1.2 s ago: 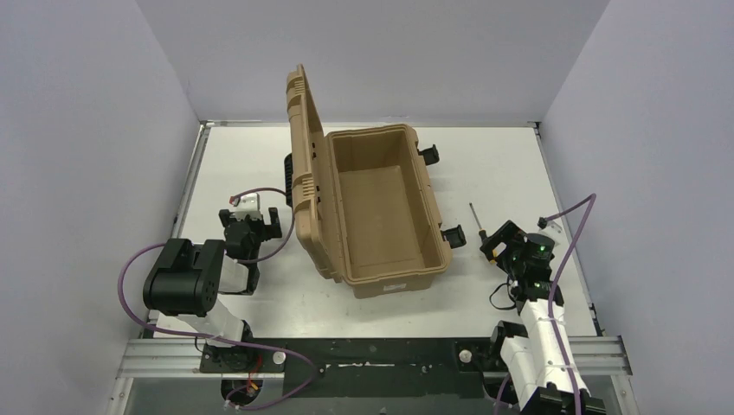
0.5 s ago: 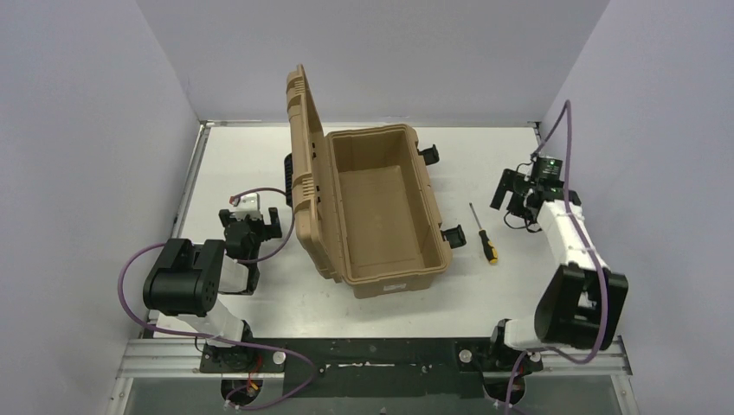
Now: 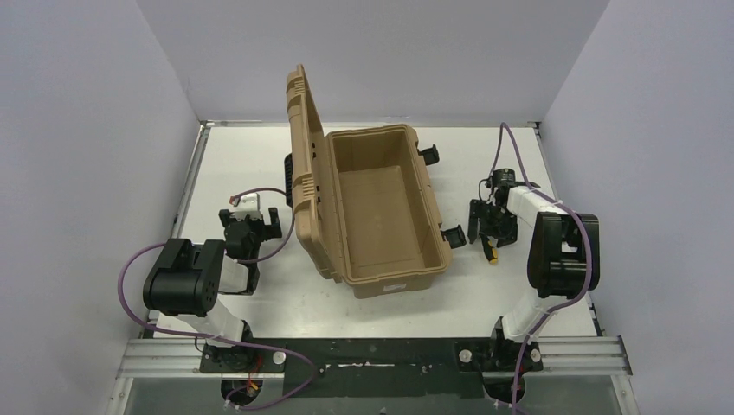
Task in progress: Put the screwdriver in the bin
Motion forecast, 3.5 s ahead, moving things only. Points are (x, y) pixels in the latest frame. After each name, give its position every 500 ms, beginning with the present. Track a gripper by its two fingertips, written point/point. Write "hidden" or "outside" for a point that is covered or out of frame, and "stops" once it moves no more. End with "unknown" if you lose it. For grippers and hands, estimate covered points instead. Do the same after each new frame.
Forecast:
screwdriver with black and yellow handle: (484, 235) (493, 213) (458, 180) (384, 220) (382, 228) stops
right gripper: (471, 242)/(505, 244) (488, 218)/(497, 219) (453, 184)/(462, 185) (379, 226)/(391, 224) (365, 234)/(401, 233) (366, 189)/(407, 190) (464, 198)/(500, 207) (472, 237)/(504, 246)

